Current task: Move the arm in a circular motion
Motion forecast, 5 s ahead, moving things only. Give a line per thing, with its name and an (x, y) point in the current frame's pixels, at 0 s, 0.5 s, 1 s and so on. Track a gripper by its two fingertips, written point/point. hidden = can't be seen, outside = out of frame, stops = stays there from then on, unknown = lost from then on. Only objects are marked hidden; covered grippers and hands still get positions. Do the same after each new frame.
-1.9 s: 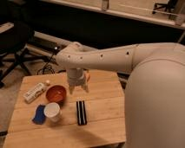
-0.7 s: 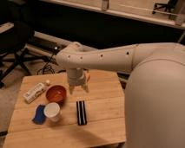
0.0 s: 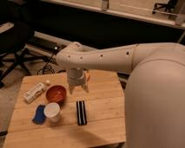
robot's right gripper: (70, 92)/(88, 89) (64, 89)/(81, 84) (56, 74)/(72, 69) (78, 60)/(93, 57) (108, 73)/(124, 73) (99, 92)/(116, 87) (69, 102)/(85, 91) (43, 85)/(58, 74) (60, 63)/(73, 55) (98, 62)/(113, 59) (114, 80)/(131, 77)

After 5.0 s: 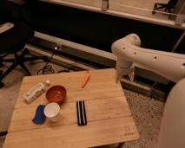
robot's right gripper: (114, 80)/(131, 77) (98, 99)/(113, 90) (60, 107)/(74, 92) (44, 78)/(58, 65) (76, 65)/(89, 57) (109, 71)/(125, 67) (114, 87)/(130, 82) (104, 105)/(120, 96) (66, 110)/(81, 97) (43, 100)/(55, 85) (56, 72)/(67, 61)

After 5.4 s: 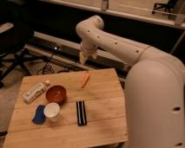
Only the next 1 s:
robot's right gripper: (79, 63)/(92, 56) (111, 70)/(127, 67) (116, 82)/(134, 79)

